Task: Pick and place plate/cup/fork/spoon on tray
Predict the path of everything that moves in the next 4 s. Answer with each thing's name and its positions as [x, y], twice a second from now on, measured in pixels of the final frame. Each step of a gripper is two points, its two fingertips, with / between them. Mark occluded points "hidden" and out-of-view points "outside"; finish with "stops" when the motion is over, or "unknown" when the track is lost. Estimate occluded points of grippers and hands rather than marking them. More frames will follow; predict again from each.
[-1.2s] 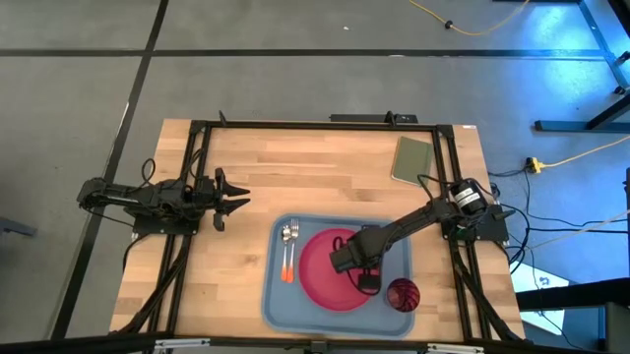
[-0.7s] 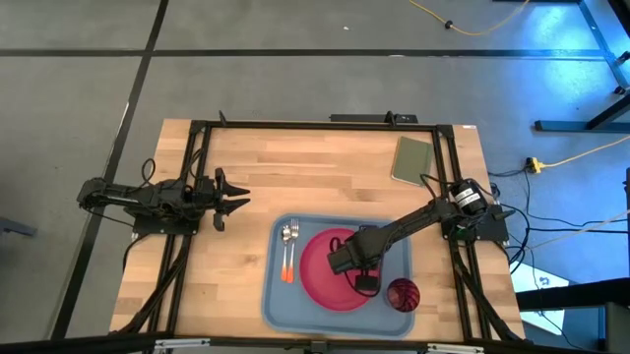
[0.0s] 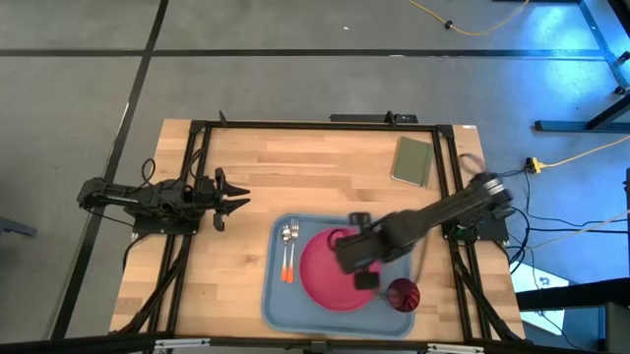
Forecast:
robot's right gripper: [348, 254]/[348, 253] [380, 244]/[380, 243] [400, 249]/[399, 248] [402, 240]/[401, 239] [403, 229]/[402, 228] stops

